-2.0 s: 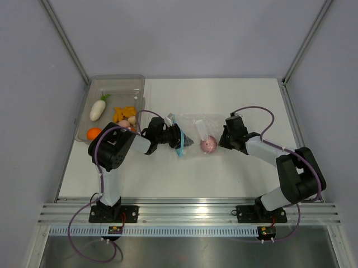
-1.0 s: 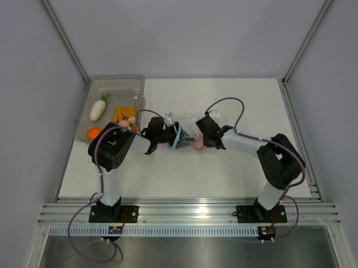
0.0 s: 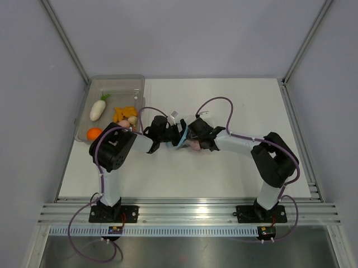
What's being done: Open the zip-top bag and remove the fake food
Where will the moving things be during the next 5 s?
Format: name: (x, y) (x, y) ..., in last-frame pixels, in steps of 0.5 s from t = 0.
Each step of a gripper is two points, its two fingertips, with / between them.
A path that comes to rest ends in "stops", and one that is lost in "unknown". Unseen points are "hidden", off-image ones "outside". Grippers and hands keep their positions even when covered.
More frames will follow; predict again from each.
robot's right gripper: (208, 143)/(208, 143) (205, 141)/(205, 141) (205, 141)/(205, 141) (214, 139)/(214, 139) (217, 138)/(217, 138) (212, 140)/(212, 140) (204, 138)/(204, 138) (197, 133)/(197, 133) (199, 133)/(199, 133) (215, 138)/(215, 138) (222, 137)/(227, 139)

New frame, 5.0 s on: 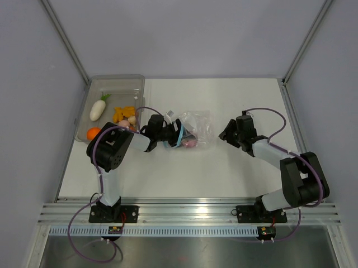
clear zip-top bag with blue seal: (191, 130) (190, 130) (191, 130) (193, 129) (196, 129) (197, 128) (199, 128) (199, 130) (198, 131) (197, 132) (196, 133)
purple fake onion: (190, 141) (190, 141) (190, 141) (190, 138) (190, 133) (196, 131) (200, 131) (198, 131) (196, 132) (193, 133) (189, 135)
robot's left gripper: (188, 143)/(195, 138) (188, 143)/(195, 137) (188, 143)/(195, 138) (188, 144)/(194, 138) (185, 143)/(193, 136) (185, 141)/(193, 134) (185, 141)/(193, 134) (185, 141)/(193, 134) (184, 142)/(193, 134) (183, 141)/(192, 134) (178, 139)/(189, 132)
robot's right gripper: (219, 136)/(228, 140) (204, 136)/(218, 140) (205, 140)/(205, 140) (213, 139)/(213, 139) (217, 138)/(217, 138) (212, 133)/(226, 140) (210, 122)/(225, 127) (203, 124)/(218, 130) (196, 125)/(210, 130) (201, 127)/(204, 128) (201, 132)/(201, 132)

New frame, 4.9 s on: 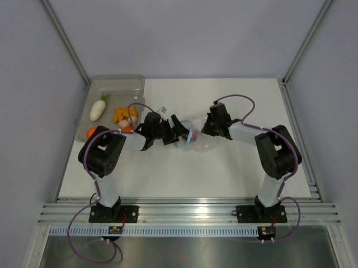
clear zip-top bag with blue seal: (196, 133) (196, 134) (195, 135) (203, 131) (205, 131) (203, 125) (198, 114) (195, 110) (197, 110) stops
purple fake onion: (190, 135) (186, 136) (185, 137) (183, 136) (167, 124) (134, 114) (120, 112) (115, 120) (108, 119) stops
robot's left gripper: (179, 139)/(189, 132) (178, 138)/(189, 132) (180, 138)/(188, 134) (178, 138)/(187, 134) (162, 124)/(171, 120) (128, 117)/(136, 109) (113, 115)/(120, 105) (107, 122)/(116, 110) (109, 123)/(119, 109) (122, 110)/(134, 97) (126, 136)/(140, 127)
robot's right gripper: (202, 131)/(202, 131) (198, 133)/(198, 133) (198, 132)/(198, 132) (211, 129)/(211, 129) (213, 129)/(213, 129) (212, 122)/(212, 122) (206, 112)/(206, 112) (202, 107)/(204, 107) (196, 103)/(210, 108) (198, 94)/(215, 98) (216, 114)/(233, 117)

